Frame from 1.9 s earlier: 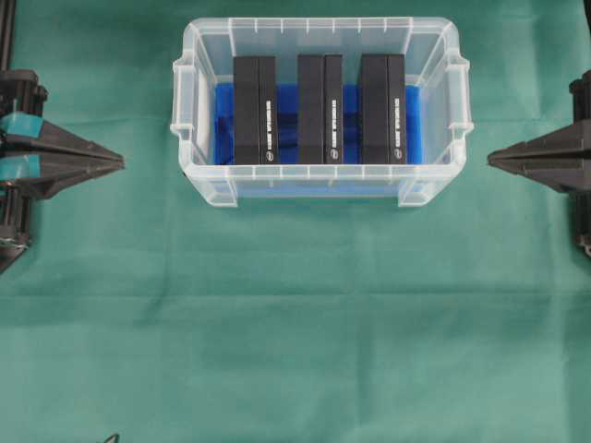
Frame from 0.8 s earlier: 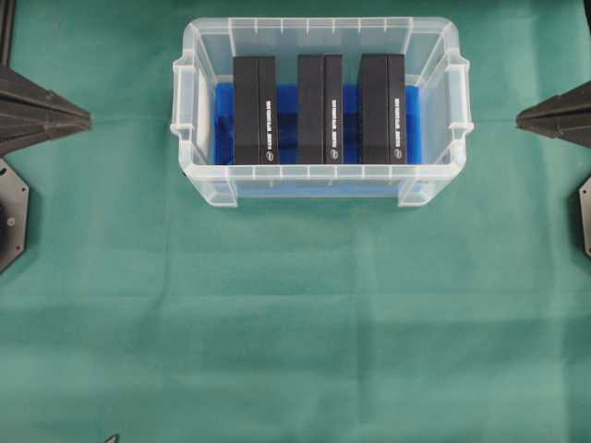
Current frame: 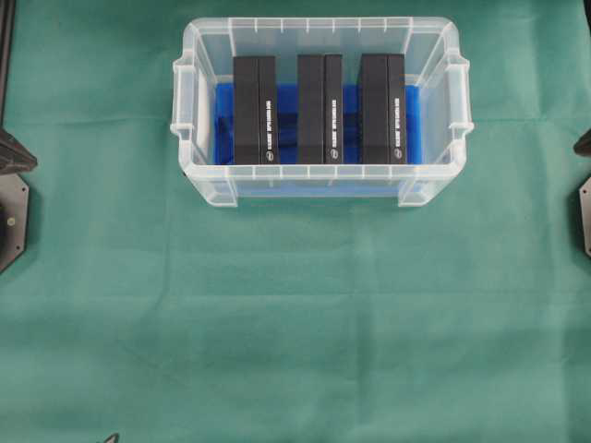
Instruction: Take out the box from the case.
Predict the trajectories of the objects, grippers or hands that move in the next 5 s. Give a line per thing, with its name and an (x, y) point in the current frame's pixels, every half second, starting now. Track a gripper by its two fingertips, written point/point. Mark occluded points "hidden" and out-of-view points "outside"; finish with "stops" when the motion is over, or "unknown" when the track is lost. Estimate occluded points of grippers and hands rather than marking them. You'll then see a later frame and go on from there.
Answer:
robot's left gripper: (27, 153)/(27, 154) (6, 160)/(7, 160) outside outside outside outside/(1, 80) outside/(30, 84) outside/(31, 86) outside/(27, 89) outside/(26, 89) outside/(19, 94)
robot's right gripper: (588, 154)/(588, 151) outside outside outside outside outside (563, 68)/outside (558, 69)/outside (558, 69)/outside (560, 69)/outside (547, 64)/outside

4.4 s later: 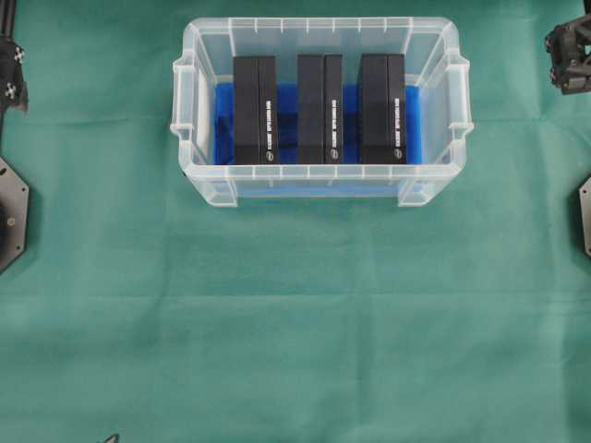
robot's right gripper: (559, 69)/outside (554, 67)/outside (456, 43)/(532, 46) (335, 64)/(408, 67) (283, 68)/(355, 71) (285, 73)/(357, 76) (284, 76)/(356, 79) (283, 83)/(354, 85) (283, 87)/(352, 88) (288, 94)/(354, 95) (289, 99)/(353, 100)

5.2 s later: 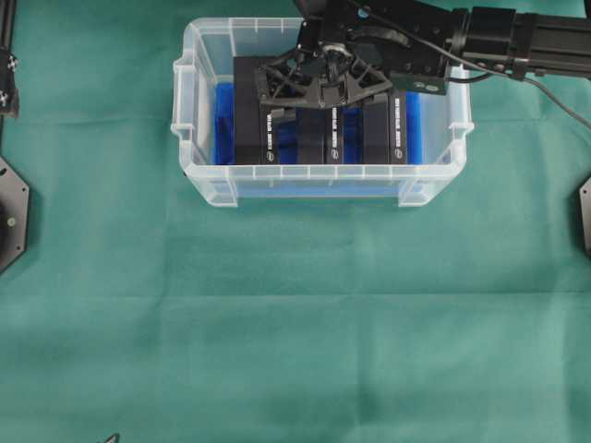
black rectangular box: (320, 113) (320, 113) (320, 113) (327, 102) (334, 89) (342, 68) (344, 67) (345, 67) (345, 70) (345, 72) (343, 172)
robot's right gripper: (288, 104)/(351, 104) (289, 111)/(348, 112) (297, 109)/(341, 112) (303, 103)/(349, 105) (308, 68)/(360, 72) (316, 44)/(373, 48) (317, 41)/(375, 46) (317, 41)/(375, 46) (317, 41)/(375, 45) (314, 51)/(373, 56) (311, 153)/(372, 154)

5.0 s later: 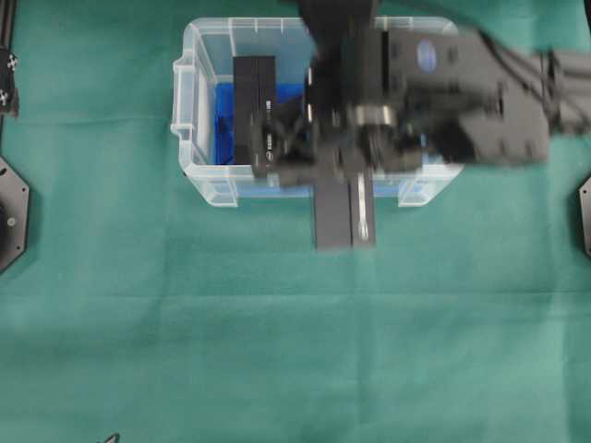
black rectangular box: (343, 173) (354, 278) (352, 293) (339, 301) (338, 310) (335, 312) (334, 316) (333, 312) stops
robot's right gripper: (311, 153)/(372, 155) (320, 259)/(383, 262) (319, 274)/(382, 277) (310, 283)/(369, 284) (311, 296)/(363, 298) (304, 300)/(352, 303) (309, 307)/(356, 310) (302, 306)/(365, 310) (305, 304)/(369, 308) (307, 292)/(375, 295) (301, 272)/(378, 276)

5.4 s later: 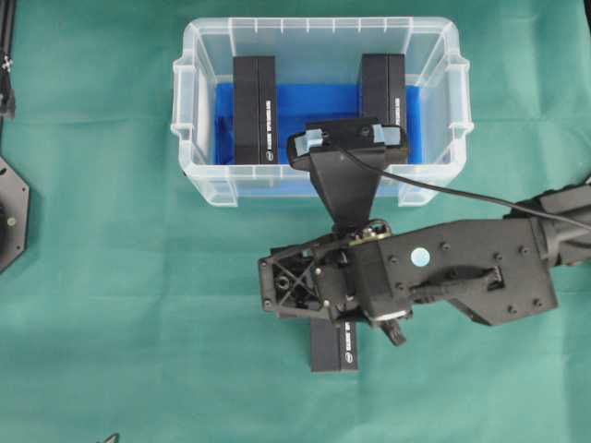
robot's left gripper: outside/(13, 96) outside/(13, 99) outside/(15, 100) outside/(19, 98) outside/(21, 98) outside/(21, 98) outside/(22, 98) outside/(22, 98) outside/(40, 90) (76, 79)/(147, 88) (178, 66)/(250, 77)
robot's right gripper: (303, 269)/(380, 273) (387, 272)/(466, 270) (501, 262)/(579, 262) (523, 235)/outside (518, 139)/(589, 140) (527, 73)/outside (523, 72)/outside (523, 73)/outside (523, 73)/outside (521, 72)/(589, 74) (518, 71)/(587, 73)

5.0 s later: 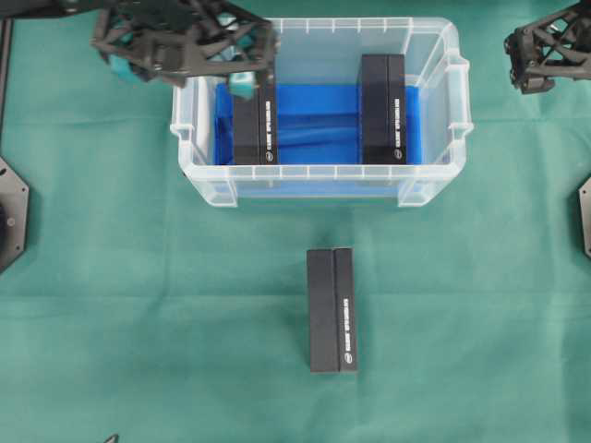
robot's left gripper: (178, 66)/(250, 77) (221, 73)/(292, 82) (219, 76)/(290, 84) (219, 76)/(290, 84) (217, 78)/(288, 86) (216, 92)/(284, 100) (224, 107)/(287, 113) (223, 109)/(284, 114) (224, 112)/(284, 117) (238, 115)/(277, 119) (237, 117)/(275, 121)
robot's right gripper: (518, 71)/(587, 73) (518, 71)/(586, 72) (518, 71)/(586, 71) (518, 70)/(586, 71) (518, 71)/(587, 71) (519, 74)/(587, 73) (516, 76)/(583, 75) (515, 78)/(582, 77) (511, 79)/(578, 77) (510, 82)/(576, 80) (509, 84)/(576, 82)

